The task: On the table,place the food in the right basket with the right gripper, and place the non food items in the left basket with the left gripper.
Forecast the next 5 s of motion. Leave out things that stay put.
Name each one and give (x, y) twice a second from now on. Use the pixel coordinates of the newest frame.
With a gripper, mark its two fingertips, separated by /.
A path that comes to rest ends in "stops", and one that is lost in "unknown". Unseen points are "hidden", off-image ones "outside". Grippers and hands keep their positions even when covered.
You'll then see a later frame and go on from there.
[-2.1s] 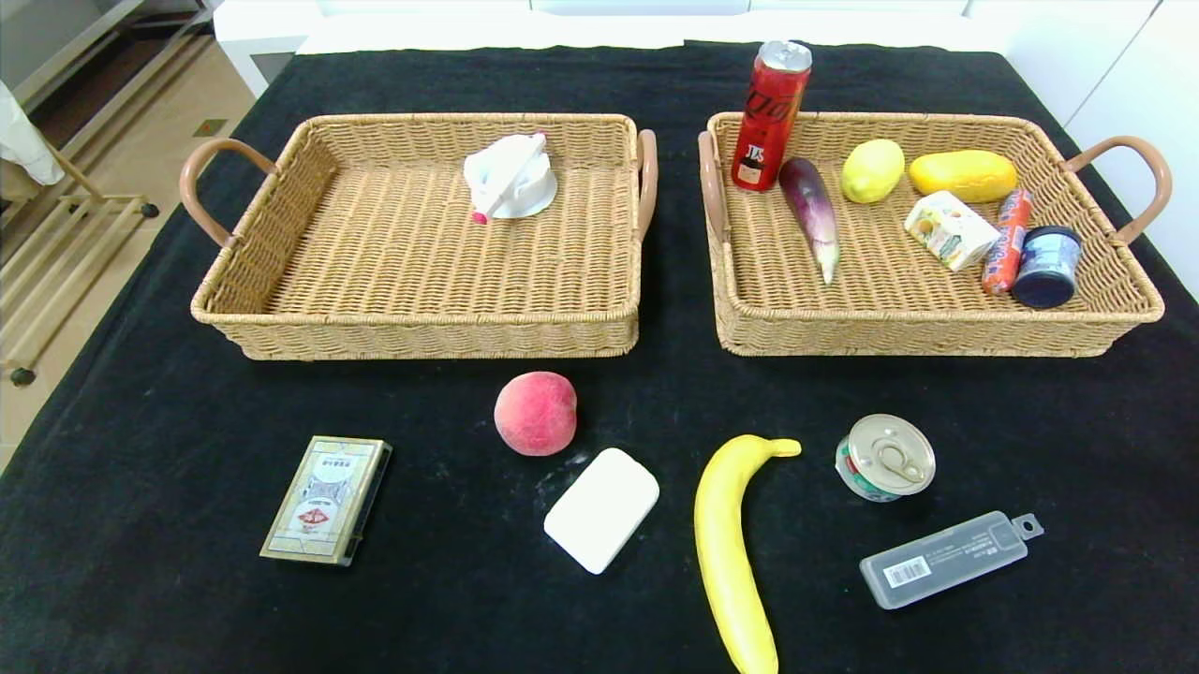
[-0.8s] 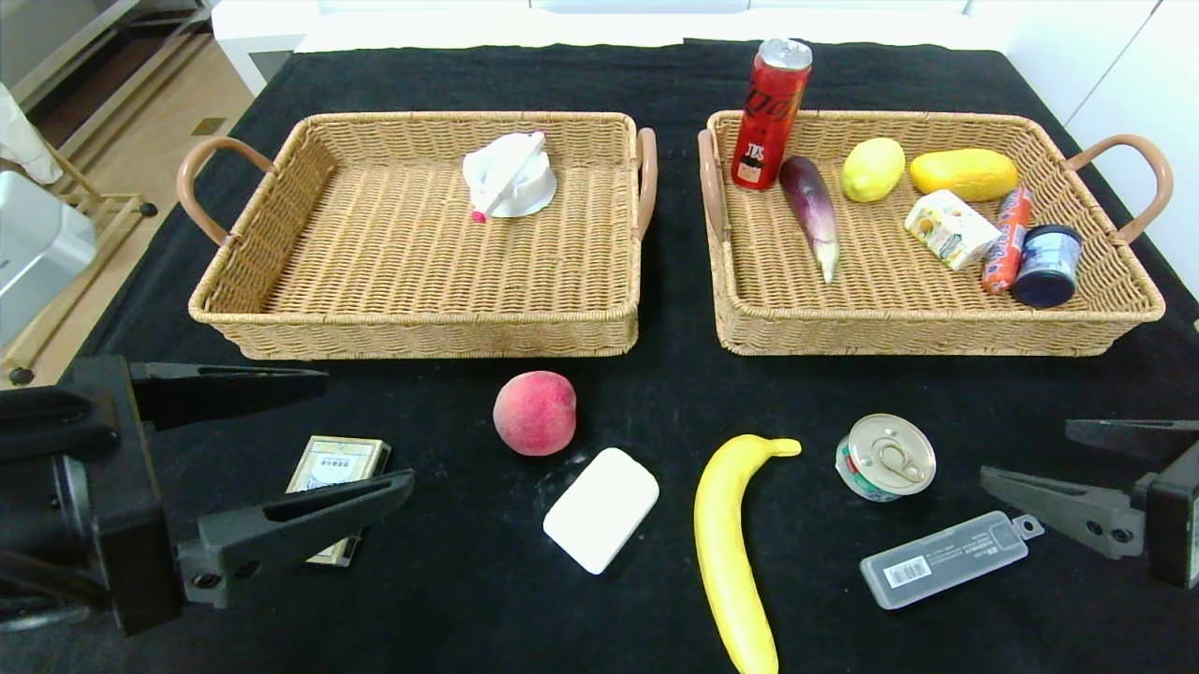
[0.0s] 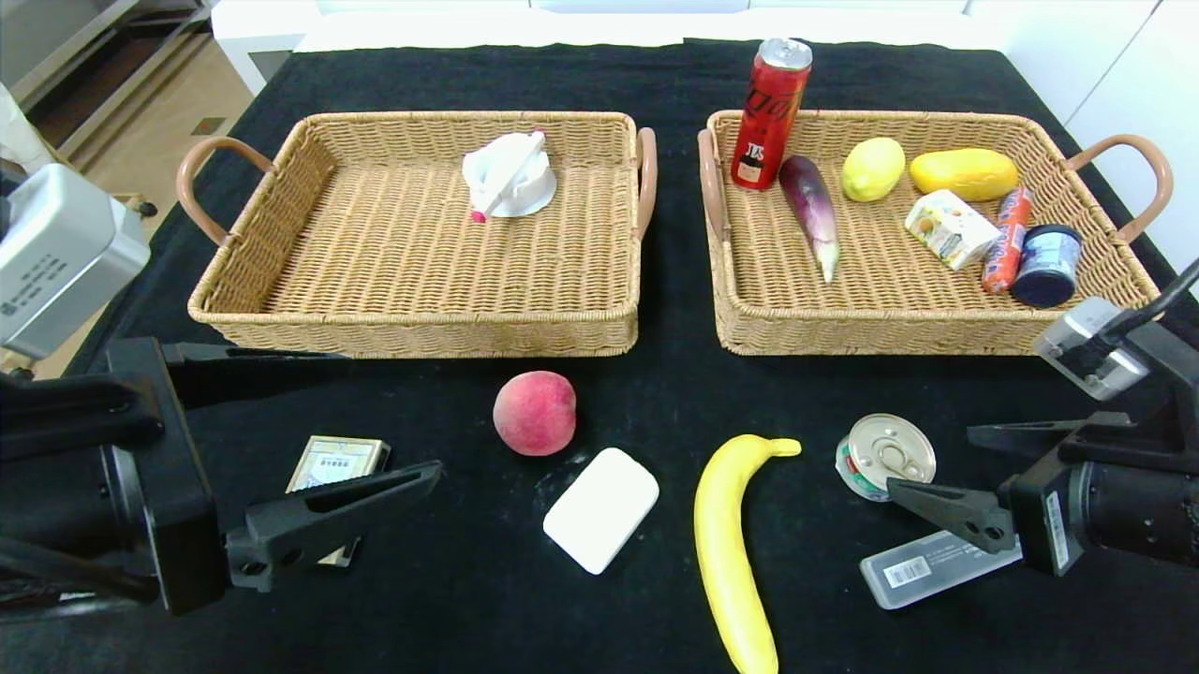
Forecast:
small tin can: (884, 459) (884, 459) (884, 459) (884, 458) (882, 458) (882, 455) (887, 443) (904, 387) (920, 298) (932, 221) (926, 197)
right gripper: (886, 487)/(967, 434) (854, 483)/(935, 432) (831, 478)/(909, 428) (821, 475)/(899, 427) (824, 473)/(897, 428) (827, 470)/(897, 427) (833, 458)/(902, 417) (844, 402)/(915, 365) (855, 314)/(931, 282) (871, 230)/(942, 206) (869, 204)/(937, 180)

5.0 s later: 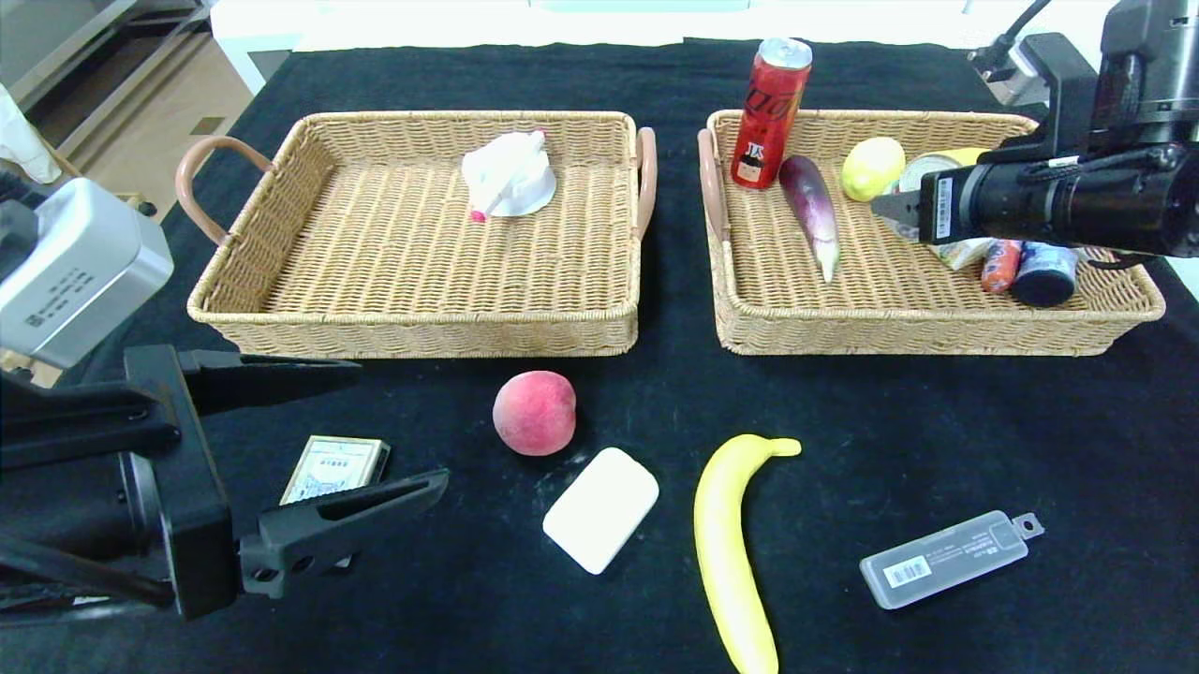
small tin can: (926, 197) (909, 213) (892, 228) (877, 243) stops
right gripper: (869, 204)/(937, 180) (866, 205)/(938, 180) (863, 207)/(939, 180) (859, 210)/(940, 181) (844, 236)/(929, 207) (828, 263)/(918, 232) (807, 303)/(901, 270) (747, 419)/(846, 379) (703, 497)/(817, 452) (673, 550)/(795, 522) (661, 564)/(789, 538)

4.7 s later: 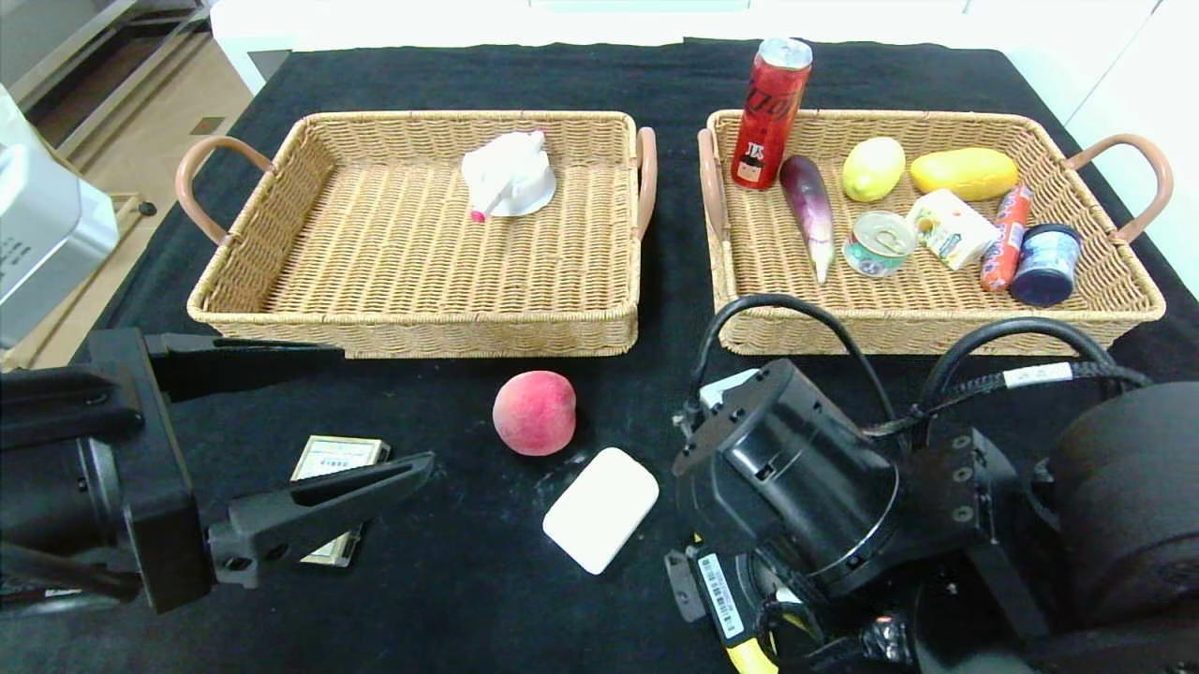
yellow banana: (732, 549) (732, 549) (732, 549) (732, 548) (727, 545) (711, 512) (738, 420) (828, 307) (919, 222) (975, 170) (970, 159)
right gripper: (667, 560)/(792, 534) (658, 567)/(787, 541) (674, 567)/(778, 544) (692, 567)/(765, 547) (690, 563)/(750, 545) (667, 530)/(735, 511) (692, 436)/(765, 418) (781, 324)/(853, 306) (871, 236)/(941, 219) (929, 178)/(996, 163) (926, 167)/(989, 152)

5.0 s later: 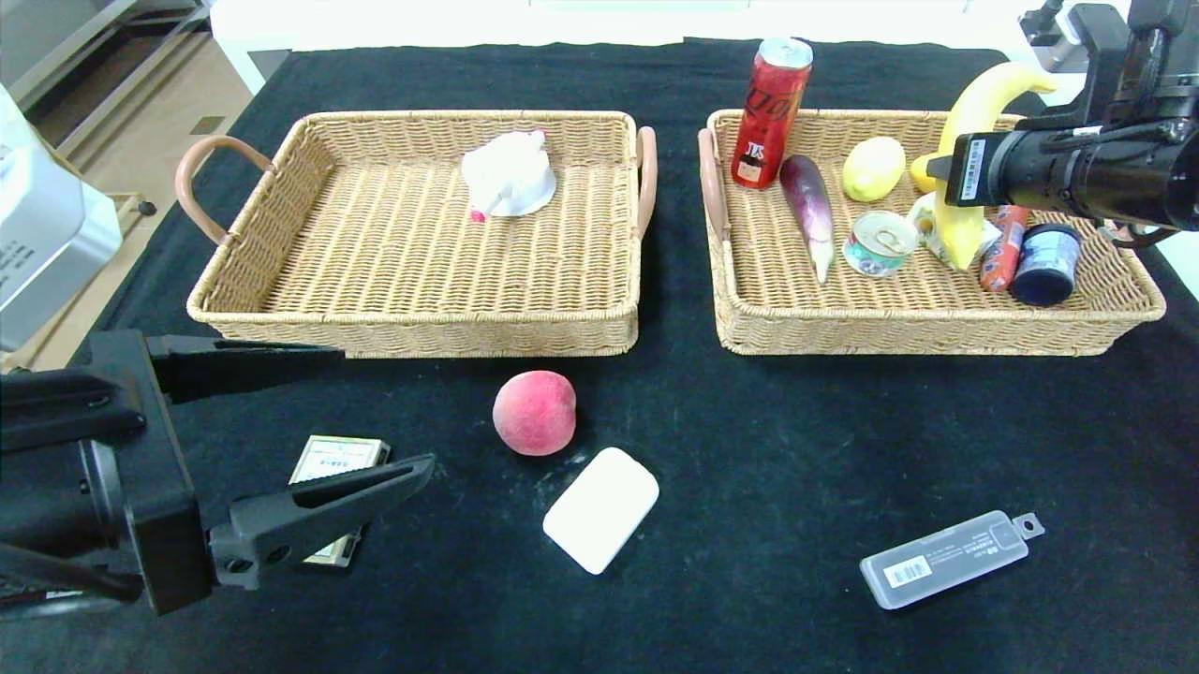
yellow banana: (970, 159) (951, 202) (939, 228) stops
right gripper: (926, 167)/(989, 152) (915, 169)/(995, 147) (917, 174)/(1006, 147) (943, 190)/(1031, 164) (977, 264)/(1071, 249) (972, 373)/(1097, 385) (948, 457)/(1088, 510) (917, 497)/(1057, 566) (895, 511)/(1034, 582) (878, 517)/(1019, 590) (880, 526)/(1012, 593)

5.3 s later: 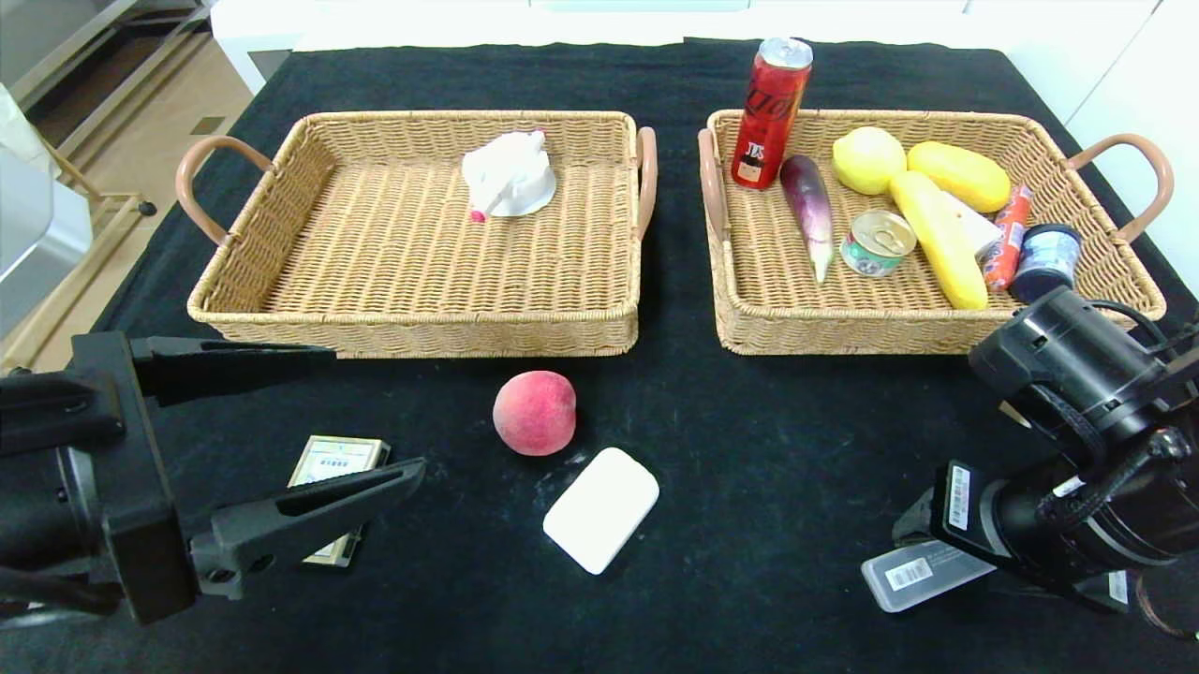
grey plastic case: (950, 562) (945, 567) (914, 545) (882, 521) (830, 455) (771, 345) (715, 237) (649, 174) (607, 174) (591, 184) (592, 199)
right gripper: (892, 534)/(1002, 586) (909, 548)/(978, 572) (883, 530)/(946, 540) (853, 509)/(914, 506) (804, 451)/(864, 438) (744, 345)/(805, 333) (688, 237)/(747, 230) (621, 178)/(678, 173) (579, 186)/(634, 178) (566, 200)/(619, 188) (555, 210)/(623, 191)

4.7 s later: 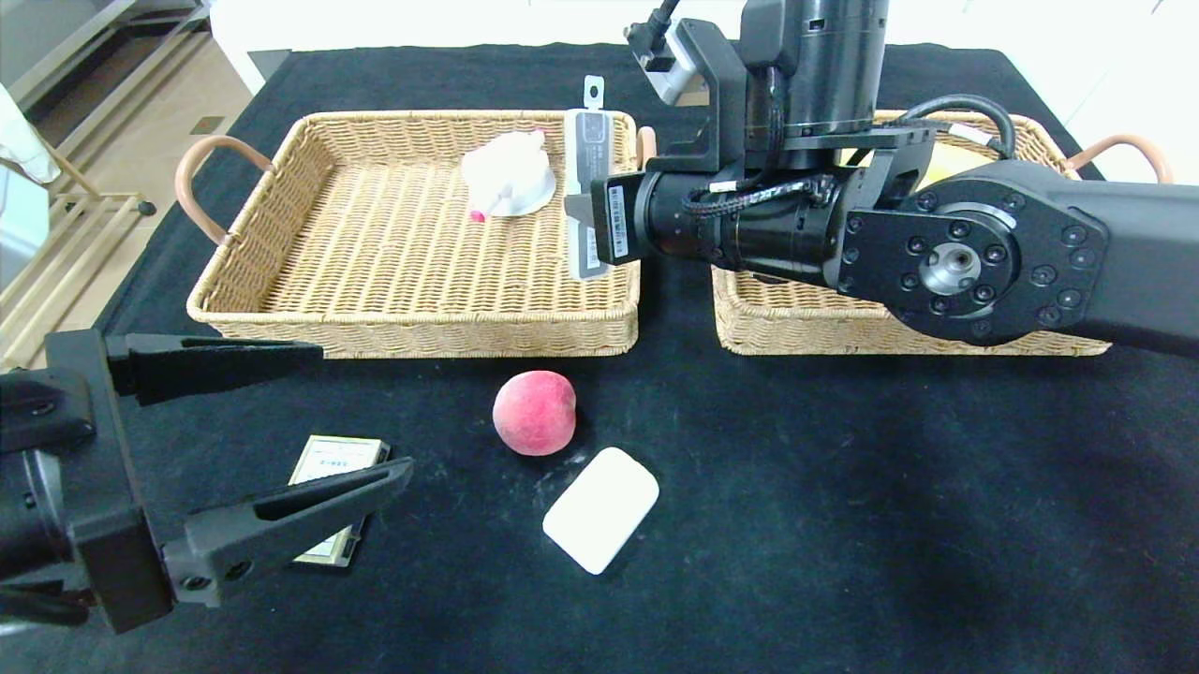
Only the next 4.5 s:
grey plastic case: (588, 187) (594, 205) (598, 215) stops
left gripper: (414, 464)/(324, 350) (415, 464)/(325, 351) (414, 463)/(324, 351) (411, 460)/(319, 348) (410, 461)/(319, 348) (413, 467)/(324, 353) (418, 470)/(329, 358) (419, 471)/(331, 359) (403, 483)/(308, 377) (376, 494)/(265, 413)
right gripper: (564, 204)/(616, 191) (551, 212)/(627, 191) (565, 209)/(651, 184) (619, 187)/(695, 167) (719, 190)/(780, 168) (887, 234)/(927, 199) (1000, 303)/(1016, 255) (1015, 345)/(1035, 294) (1018, 373)/(1041, 319) (1014, 382)/(1039, 327)

